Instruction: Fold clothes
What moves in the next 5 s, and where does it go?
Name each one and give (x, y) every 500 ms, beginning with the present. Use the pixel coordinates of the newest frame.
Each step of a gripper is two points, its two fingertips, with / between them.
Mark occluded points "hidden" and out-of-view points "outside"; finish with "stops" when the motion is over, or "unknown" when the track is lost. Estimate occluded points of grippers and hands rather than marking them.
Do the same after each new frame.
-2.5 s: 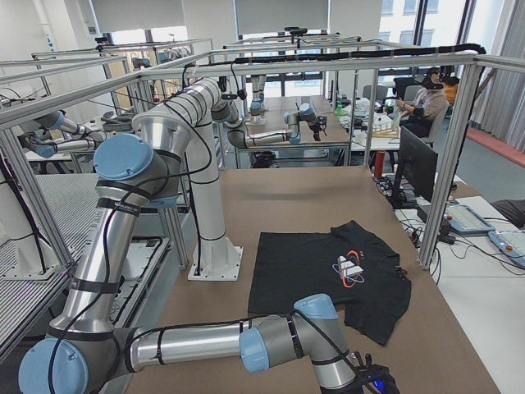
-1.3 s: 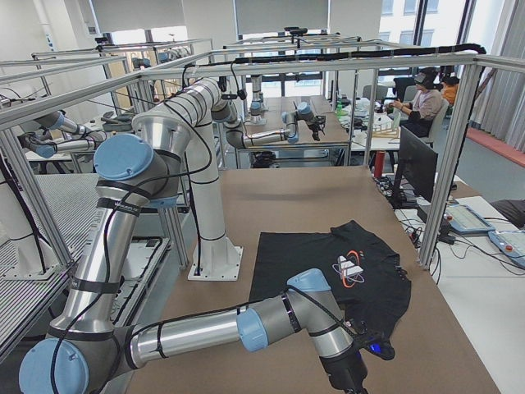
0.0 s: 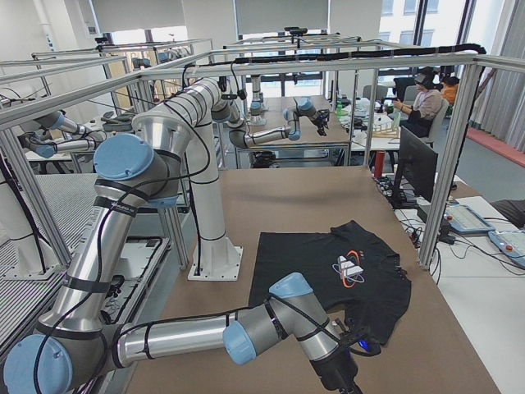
right gripper: (322, 136)/(326, 135) (332, 155)/(335, 154) (339, 174)/(343, 172) (344, 192)/(347, 191) (349, 211)/(351, 209) (352, 221)/(354, 219) (353, 222)/(354, 221) (353, 221)/(354, 220) (353, 221)/(355, 220) (357, 222)/(359, 221) (362, 224)/(363, 223)

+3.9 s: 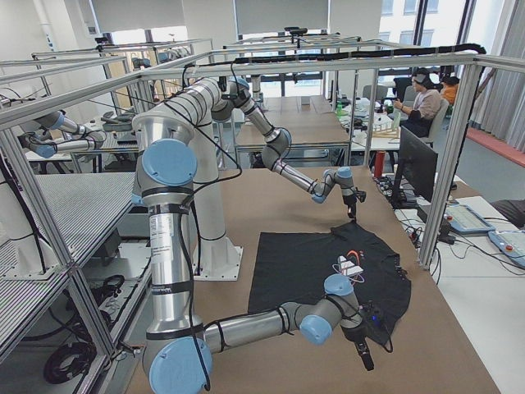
left gripper: (370, 370)/(372, 366) (370, 370)/(372, 366) (370, 370)/(372, 366) (370, 370)/(372, 366) (371, 371)/(373, 367) (372, 371)/(374, 367) (374, 371)/(376, 367) (377, 366)/(379, 362) (382, 359)/(383, 355) (384, 355)/(386, 351) (385, 352)/(386, 350)
right gripper: (353, 221)/(354, 220) (357, 222)/(359, 221) (361, 223)/(363, 223) (365, 225)/(367, 224) (365, 230)/(367, 229) (365, 235)/(366, 234) (364, 240)/(366, 239) (365, 243)/(367, 242) stops

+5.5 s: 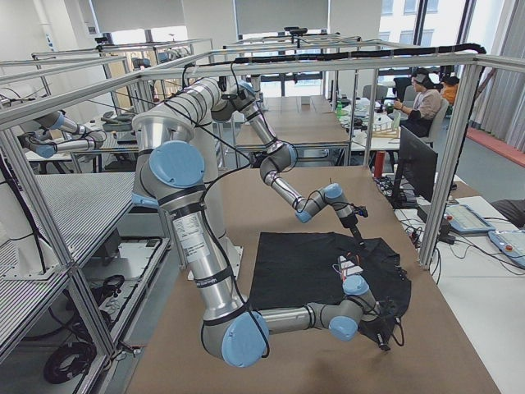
left gripper: (386, 350)/(386, 348) (381, 337)/(382, 335) (377, 319)/(378, 318) (373, 291)/(375, 290) (369, 264)/(372, 262) (368, 259)/(372, 256) (345, 265)/(350, 263) (321, 272)/(326, 270) (297, 280)/(302, 278) (272, 291)/(278, 288) (265, 295)/(271, 293)
right gripper: (362, 245)/(364, 244) (361, 244)/(363, 243) (361, 243)/(363, 242) (362, 242)/(364, 241) (363, 241)/(366, 240) (363, 239)/(366, 237) (348, 235)/(350, 233) (331, 230)/(334, 228) (310, 227)/(313, 225) (280, 227)/(283, 224) (272, 229)/(275, 226)

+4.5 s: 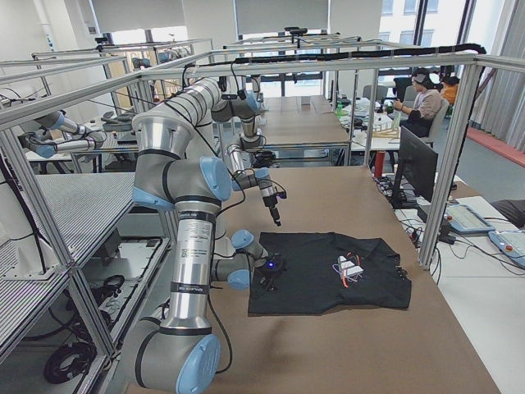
left gripper: (270, 291)/(276, 289) (264, 295)/(270, 293) (259, 300)/(265, 297) (255, 302)/(262, 300) (255, 303)/(262, 300) (254, 305)/(260, 303) (250, 311)/(256, 307) (247, 316)/(253, 312) (246, 318)/(250, 315) (248, 314)/(249, 313) (249, 305)/(251, 303)
right gripper: (277, 227)/(281, 224) (271, 229)/(274, 227) (265, 232)/(267, 229) (261, 233)/(263, 231) (261, 233)/(263, 231) (262, 232)/(263, 231) (262, 232)/(263, 231) (262, 232)/(263, 231) (262, 232)/(263, 231) (261, 232)/(263, 231) (263, 226)/(265, 226)

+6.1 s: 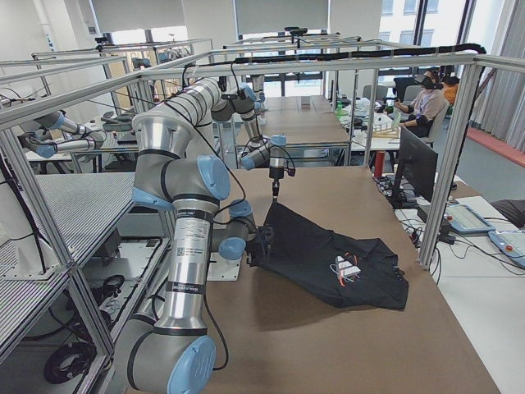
black printed T-shirt: (329, 262) (297, 265) (289, 268) (298, 271) (305, 270) (309, 272) (309, 275) stops
left gripper: (256, 265)/(258, 264) (235, 259)/(237, 259) (239, 262)/(242, 261) (263, 270)/(265, 269) (285, 276)/(287, 275) (302, 291)/(304, 290) (309, 299)/(311, 297) (312, 304)/(315, 301) stops
right gripper: (274, 201)/(276, 200) (261, 195)/(263, 195) (272, 195)/(274, 194) (299, 197)/(301, 196) (318, 195)/(320, 195) (339, 212)/(341, 211) (345, 221)/(347, 219) (346, 226)/(349, 223) (328, 230)/(331, 228) (305, 235)/(308, 232) (297, 237)/(300, 235)

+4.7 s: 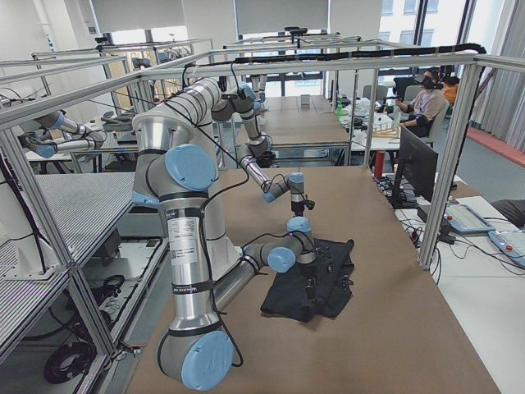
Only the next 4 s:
black printed T-shirt: (308, 279) (308, 279) (308, 279) (311, 274) (320, 266) (330, 266) (341, 265) (345, 265) (345, 265)
left gripper: (311, 303)/(314, 299) (311, 303)/(314, 299) (311, 303)/(314, 299) (311, 303)/(314, 299) (311, 303)/(314, 299) (310, 302)/(314, 298) (310, 301)/(313, 297) (307, 298)/(311, 296) (301, 294)/(306, 293)
right gripper: (298, 236)/(301, 234) (297, 237)/(299, 235) (295, 237)/(297, 236) (305, 232)/(306, 231) (328, 224)/(330, 224) (347, 227)/(349, 226) (366, 230)/(369, 229) (372, 230)/(375, 228) (368, 228)/(371, 226)

